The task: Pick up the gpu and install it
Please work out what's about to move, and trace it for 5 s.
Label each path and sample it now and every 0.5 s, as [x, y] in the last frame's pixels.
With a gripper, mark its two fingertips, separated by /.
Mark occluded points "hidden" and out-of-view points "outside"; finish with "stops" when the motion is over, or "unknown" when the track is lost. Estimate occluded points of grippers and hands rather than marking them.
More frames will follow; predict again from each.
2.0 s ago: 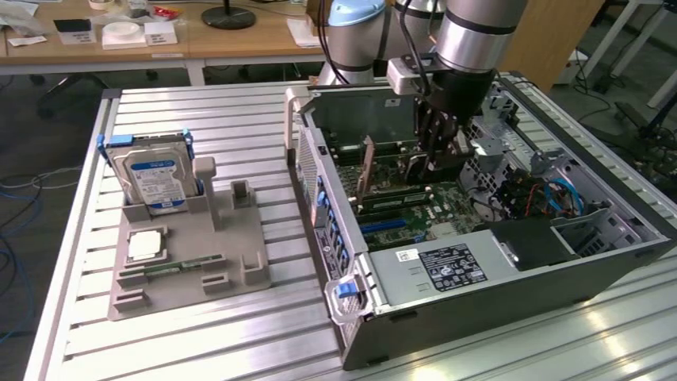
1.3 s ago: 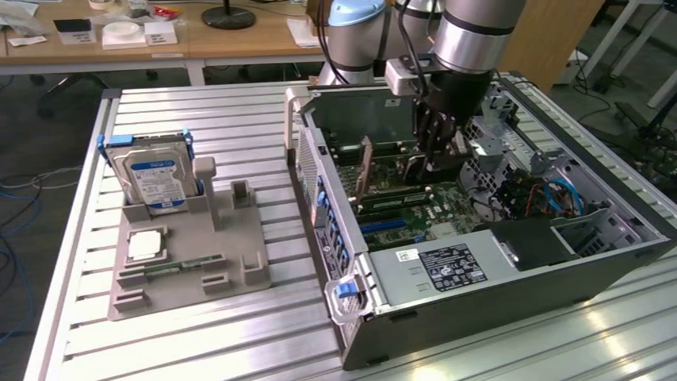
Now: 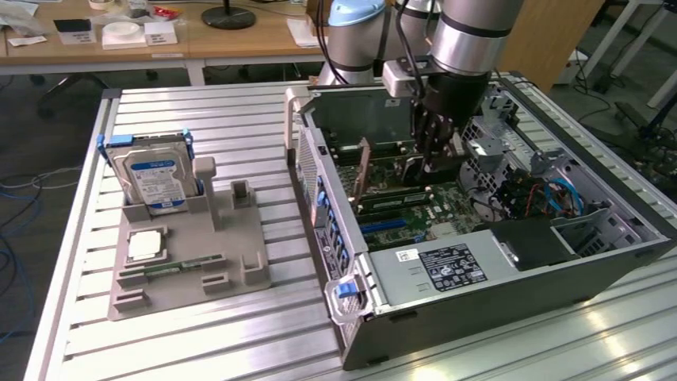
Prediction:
graphics card: [410, 174] [410, 174] [410, 175] [408, 176] [406, 178] [404, 180] [403, 183] [401, 188] [399, 191] stops
gripper: [418, 171]/[422, 180] [417, 172]/[422, 180] [417, 172]/[422, 180] [416, 172]/[421, 181] [414, 175]/[419, 184] [413, 178]/[417, 186] [410, 182]/[415, 190] [408, 186]/[412, 194] [404, 189]/[408, 197] [404, 193]/[408, 202] [403, 195]/[408, 204]

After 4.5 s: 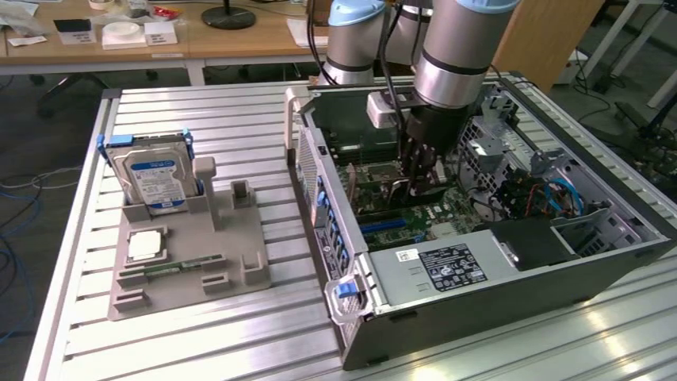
graphics card: [398, 195] [397, 195] [397, 196] [397, 197] [395, 198] [394, 199] [393, 201] [392, 204] [390, 207] stops
gripper: [404, 193]/[408, 202] [403, 195]/[408, 204] [403, 195]/[407, 204] [402, 196]/[407, 205] [402, 196]/[407, 205] [400, 198]/[404, 207] [399, 201]/[403, 210] [399, 203]/[403, 212] [397, 205]/[401, 214] [396, 208]/[400, 217] [394, 210]/[398, 219]

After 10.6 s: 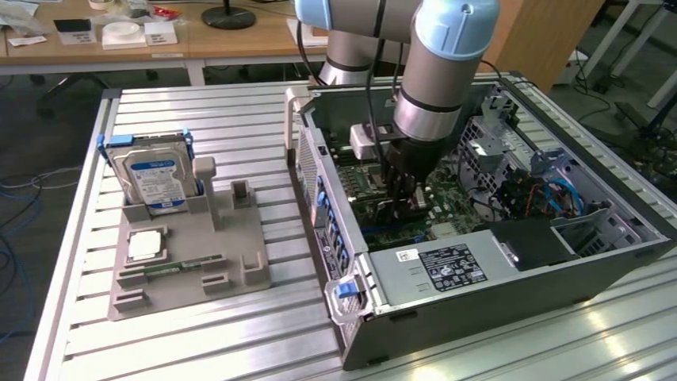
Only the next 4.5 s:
gripper: [389, 214]/[393, 223] [389, 214]/[392, 223] [388, 214]/[392, 223] [388, 216]/[391, 224] [387, 218]/[390, 226] [387, 218]/[390, 226] [387, 216]/[391, 226] [389, 207]/[394, 219] [393, 196]/[398, 208] [394, 192]/[400, 204]

